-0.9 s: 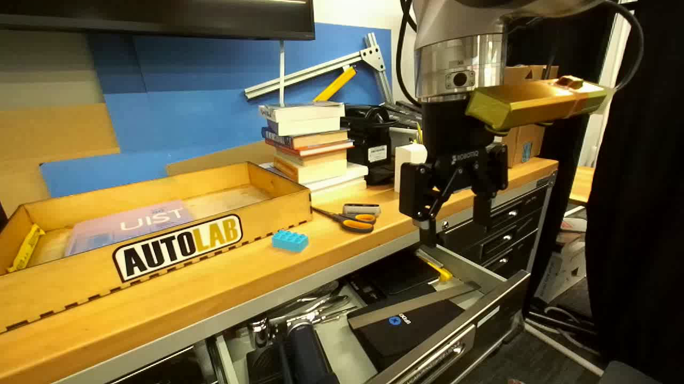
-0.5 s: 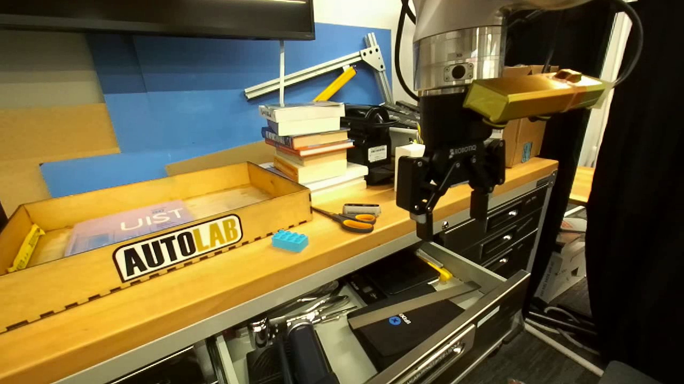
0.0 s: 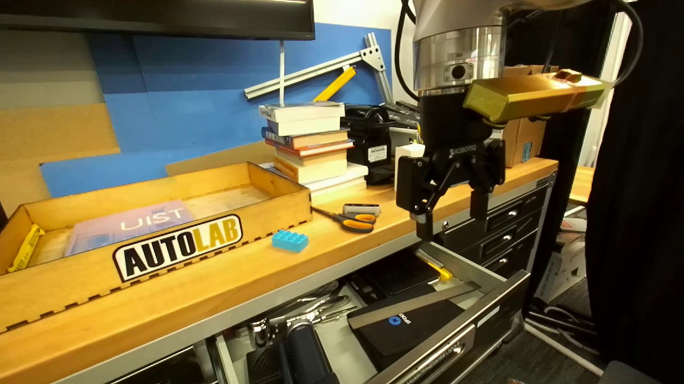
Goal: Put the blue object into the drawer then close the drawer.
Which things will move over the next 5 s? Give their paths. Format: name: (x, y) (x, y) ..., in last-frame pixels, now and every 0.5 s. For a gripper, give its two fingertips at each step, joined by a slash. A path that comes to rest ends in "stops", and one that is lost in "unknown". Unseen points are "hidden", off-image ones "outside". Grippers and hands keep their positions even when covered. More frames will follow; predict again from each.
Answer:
blue toy brick: (290, 241) (290, 241) (290, 241) (290, 241) (290, 241) (295, 243) (306, 248) (352, 280) (397, 312) (413, 323) (448, 351)
black metal drawer: (374, 324) (374, 324) (374, 324) (374, 324) (374, 324) (374, 324) (374, 324) (374, 324) (374, 324) (378, 327) (401, 345)
gripper: (476, 218)/(428, 237) (448, 203)/(400, 217) (373, 199)/(331, 214) (333, 215)/(296, 236) (319, 226)/(283, 246) (305, 237)/(283, 248) (312, 246)/(297, 253) (359, 281)/(342, 288) (411, 311)/(392, 317) (440, 330)/(391, 336) (440, 323)/(383, 316)

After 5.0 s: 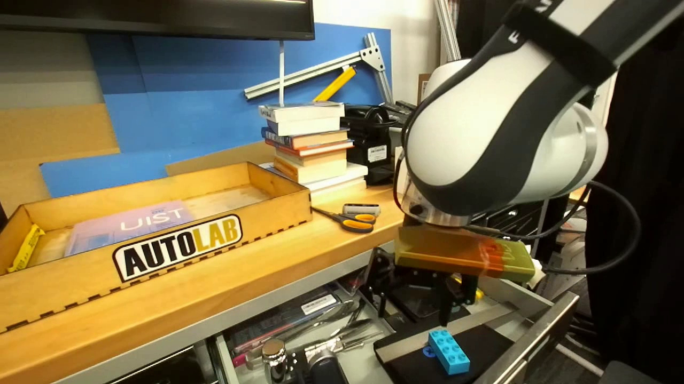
blue toy brick: (448, 351) (467, 367) hidden hidden hidden (385, 289) hidden hidden hidden hidden hidden
black metal drawer: (401, 345) (414, 356) (415, 356) (413, 355) (390, 337) (345, 315) (322, 308) stops
gripper: (440, 323)/(383, 316) (475, 335)/(403, 338) outside outside outside (422, 341)/(370, 341) (395, 295)/(349, 287) (404, 296)/(355, 294) (400, 288)/(356, 293) (389, 297)/(346, 306) (385, 297)/(342, 305)

